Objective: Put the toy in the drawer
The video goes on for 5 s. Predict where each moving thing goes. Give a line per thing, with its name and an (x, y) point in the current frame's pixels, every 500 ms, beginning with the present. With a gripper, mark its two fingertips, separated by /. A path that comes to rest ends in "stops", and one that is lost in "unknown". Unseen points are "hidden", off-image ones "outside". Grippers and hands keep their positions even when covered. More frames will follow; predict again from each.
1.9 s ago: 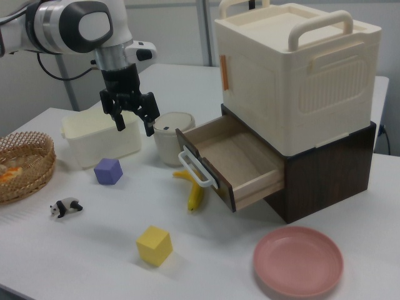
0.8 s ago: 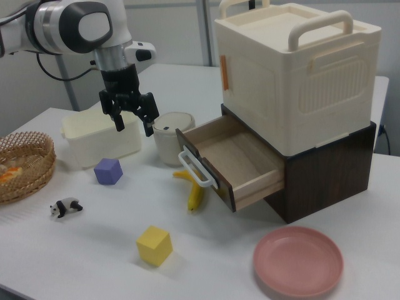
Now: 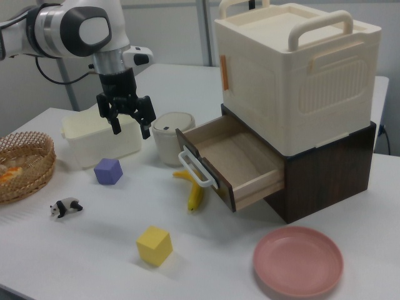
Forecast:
black robot gripper: (118, 133)/(146, 137) (117, 133)/(146, 138) (116, 133)/(145, 138) (114, 134)/(143, 140) (112, 136)/(141, 141) (106, 137)/(133, 143) (91, 140)/(115, 146) (76, 143)/(98, 149) (66, 153)/(85, 160) (64, 174)/(79, 181) (63, 195)/(72, 202)

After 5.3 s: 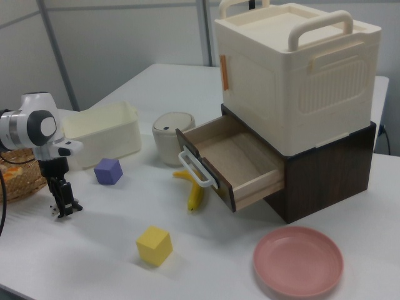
toy panda: (66, 208) (68, 191) (69, 175) (94, 152) (134, 124) (180, 130) (210, 139) (223, 149) (233, 157) stops
black robot gripper: (62, 206)/(69, 214) (63, 190)/(69, 197) (64, 175)/(69, 181) (89, 152)/(94, 158) (129, 125)/(135, 132) (175, 131)/(180, 138) (206, 140)/(211, 147) (219, 149)/(223, 157) (218, 153)/(224, 161) (174, 139)/(188, 147) (129, 125)/(152, 132)

